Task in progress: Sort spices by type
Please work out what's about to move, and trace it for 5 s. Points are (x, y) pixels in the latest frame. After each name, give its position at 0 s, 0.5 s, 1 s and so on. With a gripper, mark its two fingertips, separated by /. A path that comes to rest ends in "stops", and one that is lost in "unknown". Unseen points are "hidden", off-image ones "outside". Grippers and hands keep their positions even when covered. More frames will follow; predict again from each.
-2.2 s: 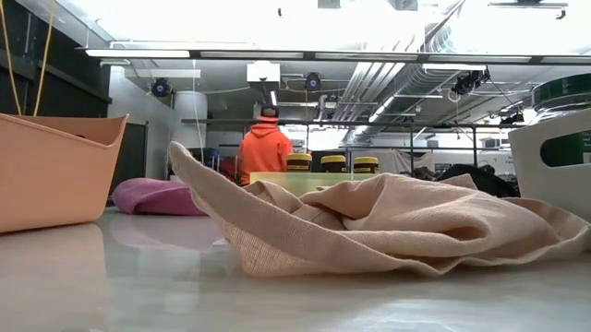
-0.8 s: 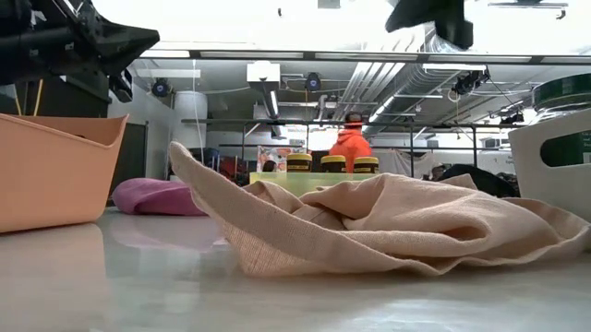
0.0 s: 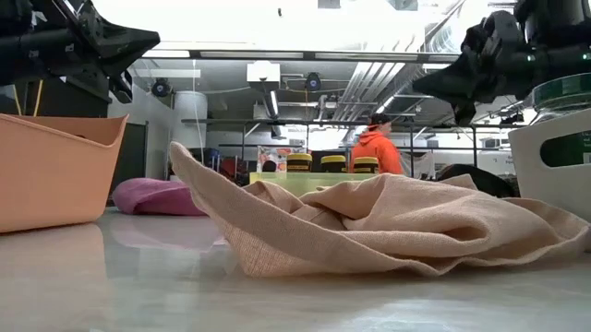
robot's left gripper: (162, 40)/(162, 40) (162, 40)/(162, 40) (162, 40)/(162, 40) (162, 40)/(162, 40) (162, 41)/(162, 41) (163, 46)/(163, 46) (163, 46)/(163, 46) (163, 47)/(163, 47) (163, 47)/(163, 47) (163, 47)/(163, 47) (150, 55)/(150, 55)
robot's right gripper: (412, 85)/(412, 85) (412, 90)/(412, 90) (414, 93)/(414, 93) (416, 93)/(416, 93) (433, 88)/(433, 88) (463, 96)/(463, 96) (466, 85)/(466, 85) stops

